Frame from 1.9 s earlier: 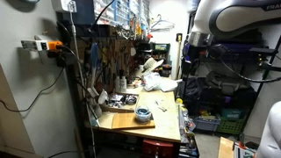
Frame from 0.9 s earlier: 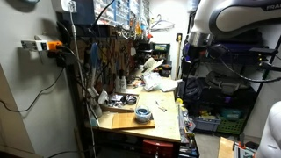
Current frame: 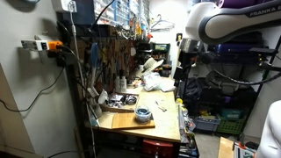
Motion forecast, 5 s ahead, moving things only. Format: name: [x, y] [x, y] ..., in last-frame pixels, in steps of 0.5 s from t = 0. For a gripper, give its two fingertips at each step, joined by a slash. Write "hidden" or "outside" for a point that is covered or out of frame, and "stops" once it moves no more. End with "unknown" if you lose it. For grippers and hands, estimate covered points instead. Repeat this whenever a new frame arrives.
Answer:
clear round plastic tub with blue contents: [143, 114] [143, 114] [143, 114] [143, 114] [143, 114] [143, 114] [143, 114] [143, 114] [143, 114] [143, 114] [140, 109]
gripper: [182, 81]/[176, 87] [173, 90]/[165, 95] [170, 96]/[162, 100] [169, 95]/[162, 99] [166, 97]/[158, 102] [161, 100]/[153, 104] [157, 103]/[150, 106] [153, 106]/[148, 108] [150, 107]/[146, 108] [148, 108]/[147, 109] [147, 105]/[146, 105]

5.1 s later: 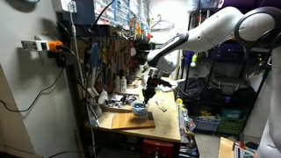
clear round plastic tub with blue contents: [140, 108] [130, 104] [117, 102] [109, 106] [105, 111] [104, 113] [103, 115] stops
gripper: [146, 104]/[145, 104] [137, 101]/[137, 101] [126, 100]/[125, 100] [118, 103]/[118, 103] [115, 108]/[115, 108] [113, 109]/[112, 109] [112, 111]/[112, 110] [112, 112]/[111, 112] [113, 111]/[109, 111] [117, 107]/[107, 106] [126, 104]/[114, 104]

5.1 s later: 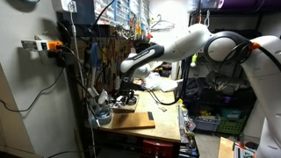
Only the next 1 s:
gripper: [126, 104]/[115, 104] [140, 94]/[131, 97] [156, 94]/[152, 99]

